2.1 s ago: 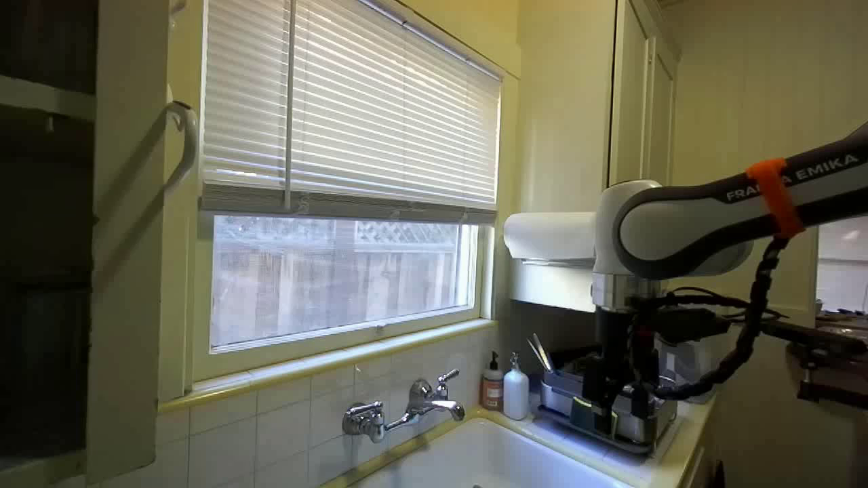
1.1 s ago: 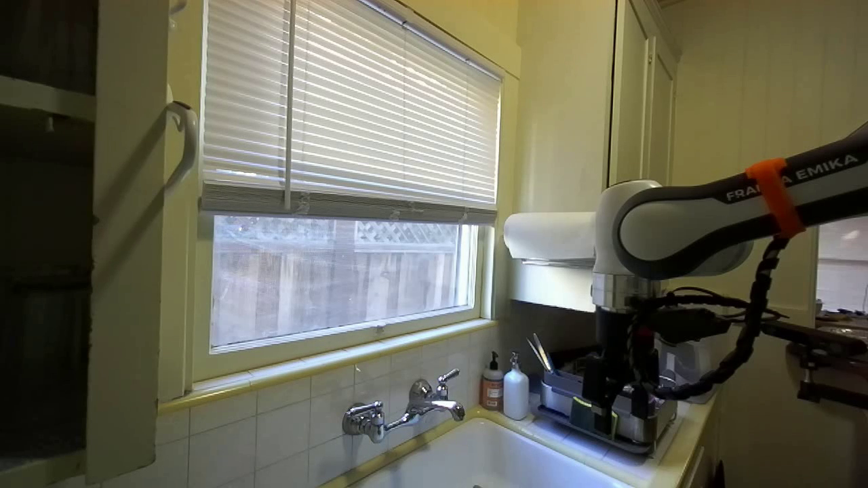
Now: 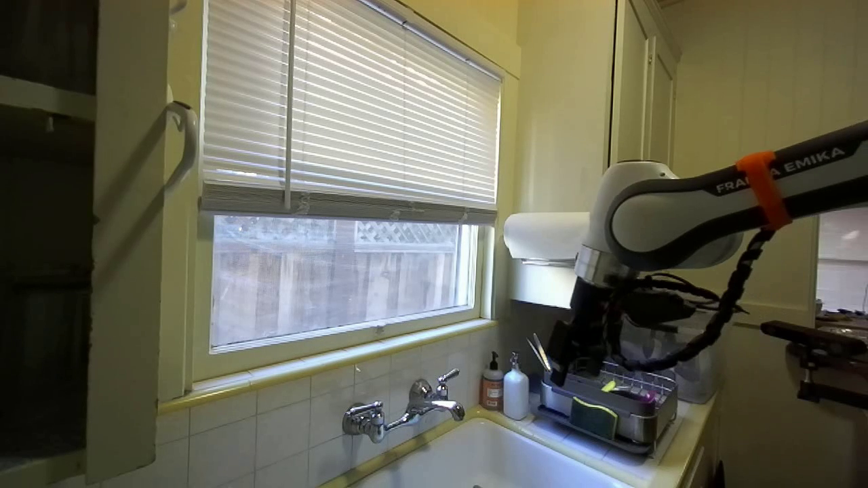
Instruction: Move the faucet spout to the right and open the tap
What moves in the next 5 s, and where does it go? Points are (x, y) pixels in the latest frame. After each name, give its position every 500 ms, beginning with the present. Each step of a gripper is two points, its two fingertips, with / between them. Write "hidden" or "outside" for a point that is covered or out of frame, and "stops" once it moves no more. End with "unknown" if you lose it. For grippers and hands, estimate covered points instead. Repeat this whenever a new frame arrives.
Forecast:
gripper: (591, 374)/(559, 384) (524, 345)/(498, 355) (481, 363)/(453, 375) (454, 392)/(422, 406) (467, 373)/(441, 386) (473, 388)/(451, 402) (470, 393)/(446, 407) (461, 390)/(437, 404) (466, 397)/(440, 410) (481, 398)/(453, 412) (490, 398)/(460, 413)

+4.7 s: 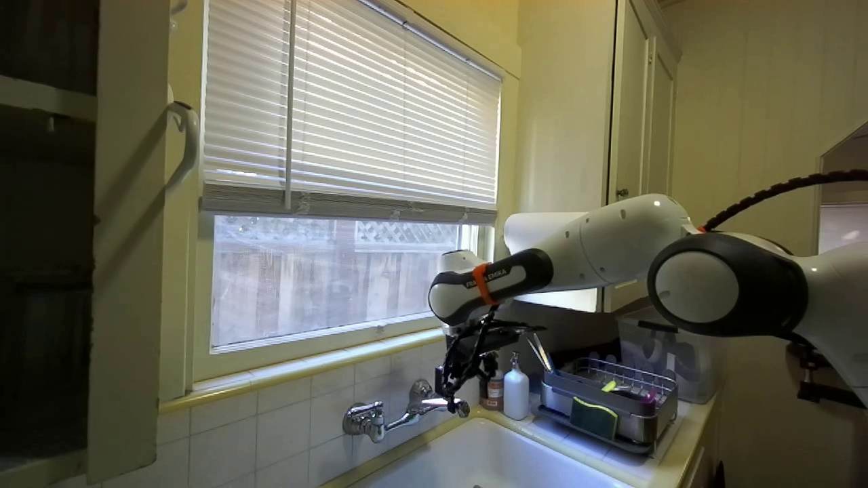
gripper: (485, 398)/(455, 411) (495, 397)/(464, 413) (492, 385)/(465, 403) (485, 354)/(456, 365) (481, 357)/(449, 360) (481, 360)/(448, 359) (474, 373)/(443, 365) (473, 376)/(449, 361) (471, 384)/(456, 366) (474, 386)/(462, 369) (471, 380)/(454, 364)

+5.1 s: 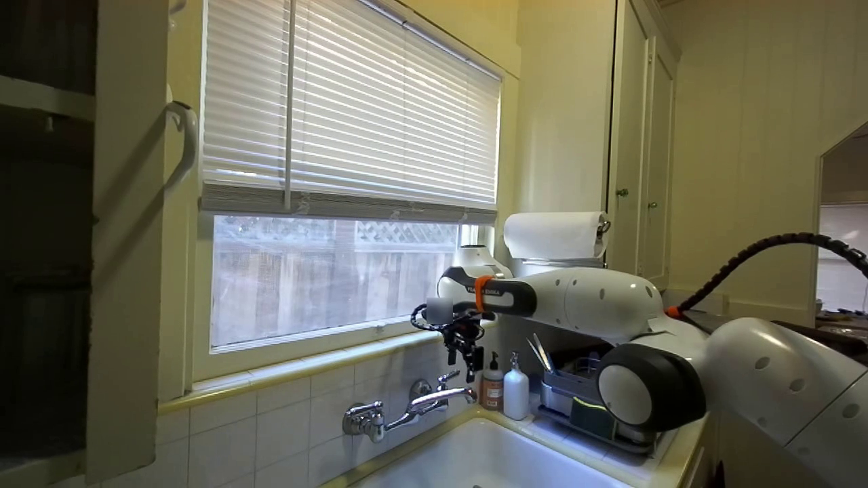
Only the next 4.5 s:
gripper: (472, 381)/(454, 365) (472, 382)/(453, 365) (472, 387)/(453, 372) (479, 388)/(458, 376) (487, 388)/(464, 380) (473, 377)/(452, 362) (475, 391)/(454, 376) (483, 393)/(461, 381) (481, 382)/(459, 370) (471, 355)/(446, 344)

